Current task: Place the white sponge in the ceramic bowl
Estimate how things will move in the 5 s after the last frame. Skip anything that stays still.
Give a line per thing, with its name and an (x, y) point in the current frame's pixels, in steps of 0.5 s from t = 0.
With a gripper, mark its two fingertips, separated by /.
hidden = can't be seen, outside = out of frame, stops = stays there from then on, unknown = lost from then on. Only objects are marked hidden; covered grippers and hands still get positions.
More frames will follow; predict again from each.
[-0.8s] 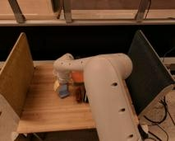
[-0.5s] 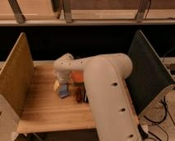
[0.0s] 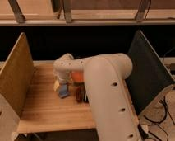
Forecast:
blue-grey sponge: (63, 91) (63, 91) (63, 91) (63, 91) (63, 91) (63, 91) (63, 92) (65, 90) (67, 88) (71, 82) (76, 75)
robot's right gripper: (57, 91)/(71, 83) (57, 91)/(71, 83) (57, 91)/(71, 83) (57, 90)/(71, 83) (56, 89)/(70, 80) (56, 93)/(70, 84) (57, 94)/(67, 88) (61, 90)/(63, 90) (66, 87)/(67, 86) (70, 80)/(71, 79) (78, 71)/(79, 70)

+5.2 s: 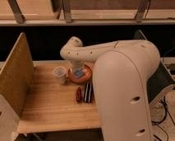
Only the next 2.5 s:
blue-grey sponge: (78, 74) (79, 72) (79, 71) (79, 70) stops
robot's right gripper: (78, 71)/(79, 70) (80, 69)/(81, 68) (82, 66)/(83, 66) (77, 68)/(82, 66) (73, 69)/(87, 65) (72, 69)/(87, 64)

